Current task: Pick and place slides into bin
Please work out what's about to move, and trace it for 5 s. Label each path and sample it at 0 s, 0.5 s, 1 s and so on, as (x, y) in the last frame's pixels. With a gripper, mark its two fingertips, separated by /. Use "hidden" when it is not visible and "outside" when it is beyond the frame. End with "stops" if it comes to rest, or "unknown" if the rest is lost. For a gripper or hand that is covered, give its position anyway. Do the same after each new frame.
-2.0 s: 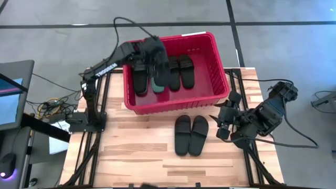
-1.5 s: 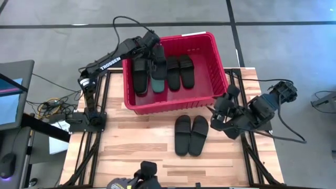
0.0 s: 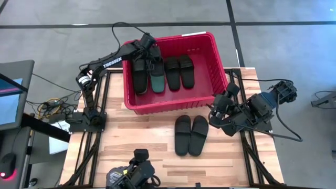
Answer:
black slide sandal: (156, 61) (156, 62) (156, 62) (156, 64) (156, 67) (156, 67) stops
robot's left gripper: (154, 54)/(154, 54) (153, 56)/(153, 56) (154, 56)/(154, 56) (154, 57)/(155, 59) (154, 60)/(155, 62) (155, 61)/(155, 63) (155, 63)/(155, 64) (155, 62)/(155, 66) (155, 63)/(155, 67) stops

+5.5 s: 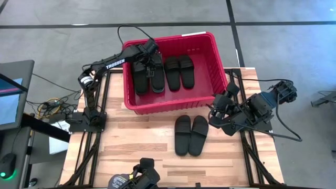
robot's left gripper: (156, 62)/(156, 67) (156, 62)/(156, 67) (157, 63)/(157, 67) (157, 61)/(157, 65) (153, 50)/(154, 56) (152, 64)/(153, 70) (163, 106)/(163, 112) (179, 130)/(179, 136) (184, 135)/(184, 140) (183, 129)/(183, 133) (184, 130)/(184, 135)
robot's right gripper: (207, 104)/(211, 96) (207, 104)/(211, 96) (207, 105)/(211, 96) (207, 105)/(211, 96) (207, 105)/(211, 96) (208, 110)/(211, 101) (211, 120)/(213, 111) (213, 127)/(214, 118) (214, 131)/(216, 121) stops

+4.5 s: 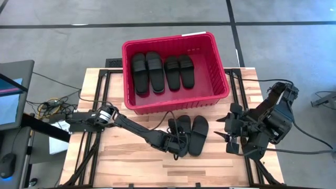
black slide sandal: (182, 135) (182, 135) (182, 135) (183, 135) (183, 134) (183, 137) (183, 133) (184, 112) (183, 78) (172, 61) (172, 65)
robot's left gripper: (183, 129)/(183, 133) (184, 130)/(184, 135) (184, 127)/(184, 131) (184, 127)/(183, 132) (183, 126)/(183, 128) (184, 128)/(184, 128) (185, 124)/(185, 124) (185, 101)/(185, 101) (181, 66)/(181, 66) (170, 54)/(170, 54) (171, 59)/(171, 59)
robot's right gripper: (215, 131)/(216, 122) (215, 131)/(216, 121) (215, 131)/(216, 121) (216, 130)/(217, 121) (216, 132)/(217, 122) (216, 131)/(217, 122) (217, 131)/(218, 121) (217, 131)/(218, 121) (214, 126)/(216, 117) (209, 112)/(212, 103) (207, 104)/(211, 95)

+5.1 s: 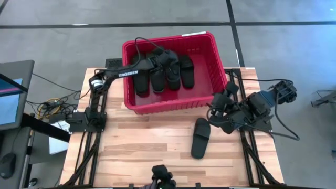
robot's left gripper: (170, 58)/(170, 58) (168, 54)/(168, 54) (169, 55)/(169, 55) (169, 55)/(169, 56) (170, 56)/(170, 56) (169, 56)/(170, 58) (169, 57)/(170, 59) (169, 59)/(170, 60) (169, 58)/(172, 62) (171, 60)/(173, 64) (171, 61)/(173, 65)

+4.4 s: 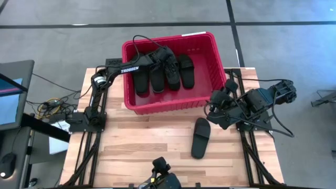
robot's left gripper: (170, 60)/(173, 64) (171, 60)/(173, 64) (172, 59)/(174, 63) (171, 58)/(174, 63) (171, 59)/(174, 64) (172, 59)/(175, 64) (171, 57)/(174, 62) (172, 54)/(175, 59) (174, 55)/(177, 60) (174, 45)/(178, 51) (177, 61)/(179, 69)
robot's right gripper: (207, 101)/(211, 92) (207, 101)/(211, 93) (207, 101)/(211, 93) (207, 101)/(211, 93) (207, 102)/(211, 94) (207, 102)/(211, 94) (207, 102)/(211, 94) (207, 105)/(211, 97) (207, 105)/(211, 97) (207, 105)/(211, 96) (208, 111)/(211, 102)

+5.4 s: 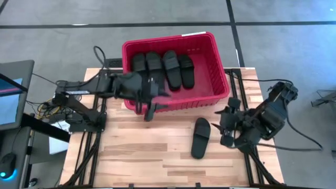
robot's left gripper: (172, 95)/(171, 105) (160, 123)/(160, 132) (146, 127)/(148, 135) (135, 121)/(137, 127) (134, 115)/(138, 121) (134, 109)/(138, 115) (132, 105)/(136, 110) (135, 112)/(138, 118) (132, 117)/(136, 125) (132, 120)/(135, 127) (131, 121)/(135, 128)
robot's right gripper: (212, 123)/(214, 113) (208, 139)/(210, 131) (203, 142)/(205, 134) (200, 140)/(202, 133) (200, 139)/(202, 132) (200, 139)/(202, 132) (200, 139)/(202, 132) (202, 140)/(205, 133) (202, 139)/(204, 132) (201, 135)/(203, 128) (202, 131)/(202, 130)

